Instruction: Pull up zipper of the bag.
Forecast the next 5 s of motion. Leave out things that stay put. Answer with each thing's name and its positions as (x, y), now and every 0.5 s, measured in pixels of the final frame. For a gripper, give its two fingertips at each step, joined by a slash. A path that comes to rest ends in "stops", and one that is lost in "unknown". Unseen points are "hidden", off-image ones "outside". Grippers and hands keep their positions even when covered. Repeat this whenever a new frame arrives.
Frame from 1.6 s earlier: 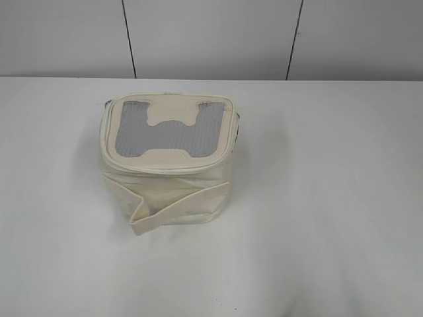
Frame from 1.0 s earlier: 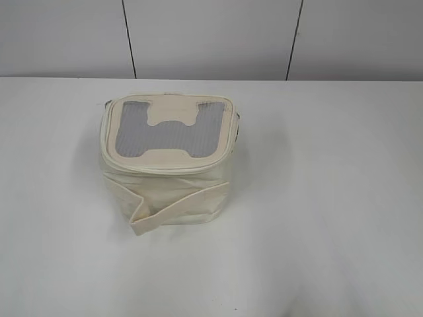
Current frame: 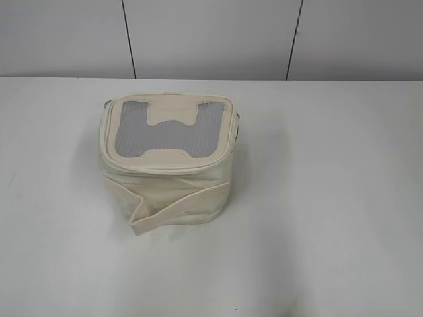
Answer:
metal ring zipper pull: (107, 105) (107, 105) (107, 105) (107, 106) (106, 109) (106, 110) (106, 110) (107, 109) (108, 108) (105, 109) (96, 127)
robot's left gripper: outside outside outside outside outside (43, 72)/(48, 68) (93, 116)/(97, 122) (106, 127)/(114, 138) (110, 116)/(119, 125) (118, 122)/(119, 122) (88, 132)/(88, 132)
robot's right gripper: outside (245, 71)/(260, 61) (152, 77)/(164, 72) (144, 105)/(151, 102) (148, 105)/(149, 104) stops

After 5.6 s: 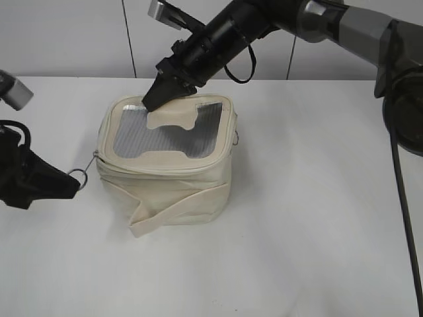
metal ring zipper pull: (82, 174) (163, 192) (164, 191) (164, 190) (165, 190) (165, 190) (166, 190) stops
robot's left gripper: (70, 188)/(70, 188) (162, 214)/(162, 214) (137, 213)/(149, 225) (83, 91)/(93, 94) (190, 50)/(200, 54) (200, 93)/(207, 100) (198, 98)/(205, 105) (202, 106)/(203, 107) stops
robot's right gripper: (148, 103)/(150, 103) (148, 102)/(150, 102) (172, 69)/(183, 72) (261, 45)/(268, 51) (275, 108)/(287, 111) (250, 122)/(265, 120) (250, 128)/(266, 125) (248, 142)/(265, 136) (237, 146)/(255, 137) (230, 144)/(246, 137) (234, 142)/(234, 142)

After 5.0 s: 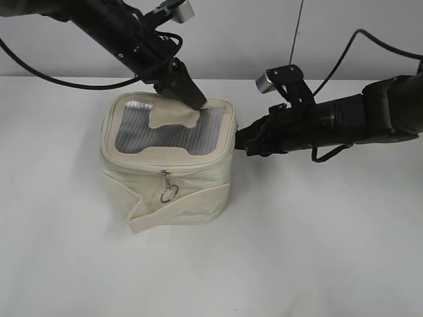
metal ring zipper pull: (237, 135) (240, 142) (243, 165) (181, 185) (173, 185) (168, 183) stops
robot's left gripper: (202, 106)/(203, 107) (202, 106)/(203, 107) (203, 105)/(204, 105) (209, 103)/(210, 104) (210, 90)/(218, 92) (171, 71)/(180, 72) outside outside stops
robot's right gripper: (233, 142)/(235, 141) (240, 159)/(240, 159) (250, 188)/(250, 188) (164, 210)/(165, 210) (170, 250)/(185, 242) (262, 237)/(286, 226) outside outside stops

